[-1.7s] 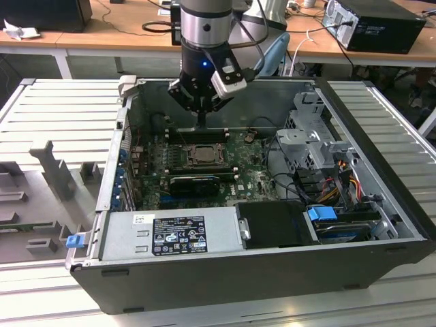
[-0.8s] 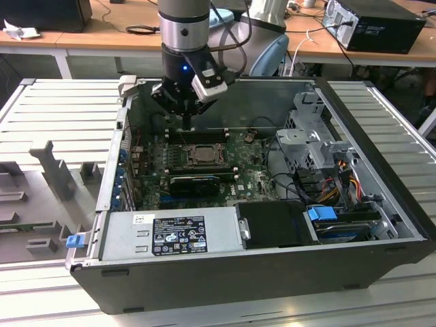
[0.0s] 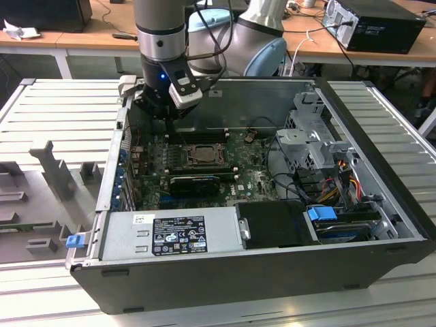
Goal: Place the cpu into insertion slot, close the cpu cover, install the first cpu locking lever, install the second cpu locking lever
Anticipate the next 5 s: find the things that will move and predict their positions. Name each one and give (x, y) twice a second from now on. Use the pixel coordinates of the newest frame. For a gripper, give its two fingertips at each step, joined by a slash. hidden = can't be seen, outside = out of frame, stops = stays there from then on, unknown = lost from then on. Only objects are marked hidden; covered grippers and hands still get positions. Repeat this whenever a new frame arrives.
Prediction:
gripper: (170, 133)/(170, 133) (170, 131)/(170, 131) (172, 130)/(171, 130) (174, 130)/(174, 130) (175, 130)/(175, 130) (176, 130)/(176, 130) (176, 130)/(176, 130) (177, 130)/(177, 130) stops

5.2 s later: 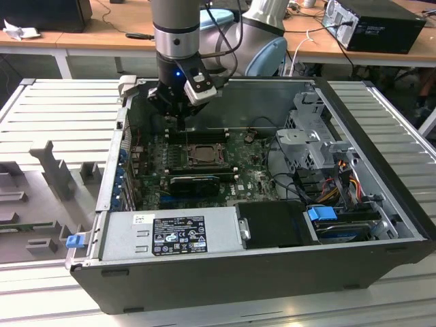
first metal CPU locking lever: (187, 136) (197, 138) (202, 138) (202, 138) (202, 138) (202, 138) (202, 138) (202, 139) stops
gripper: (181, 130)/(181, 130) (189, 130)/(189, 130) (191, 128)/(191, 128) (192, 131)/(192, 131) (195, 133)/(195, 133) (199, 136)/(199, 136) (201, 136)/(201, 136) (204, 136)/(204, 136) (208, 136)/(207, 136) (209, 138)/(209, 138) (210, 140)/(210, 140)

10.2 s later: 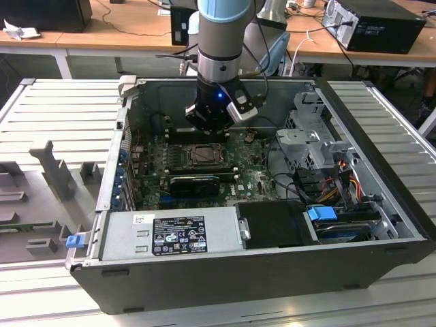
gripper: (212, 141)/(212, 141) (212, 142)/(212, 142) (213, 136)/(213, 136) (213, 126)/(213, 126) (214, 127)/(213, 127) (214, 129)/(214, 129) (214, 130)/(214, 130) (214, 132)/(214, 132) (214, 134)/(214, 134) (214, 139)/(214, 139) (214, 146)/(214, 146)

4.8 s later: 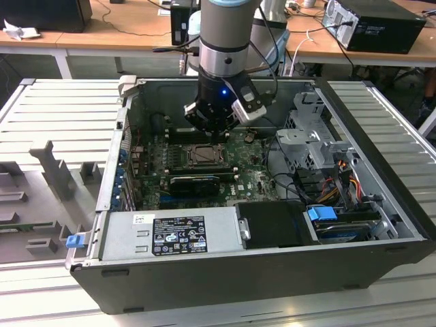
gripper: (214, 143)/(214, 143) (214, 149)/(214, 149) (213, 153)/(213, 153) (212, 156)/(211, 156) (207, 157)/(207, 158) (203, 160)/(202, 160) (201, 161)/(201, 161) (198, 163)/(198, 163) (196, 164)/(195, 164) (194, 166)/(194, 166) (189, 168)/(189, 168)

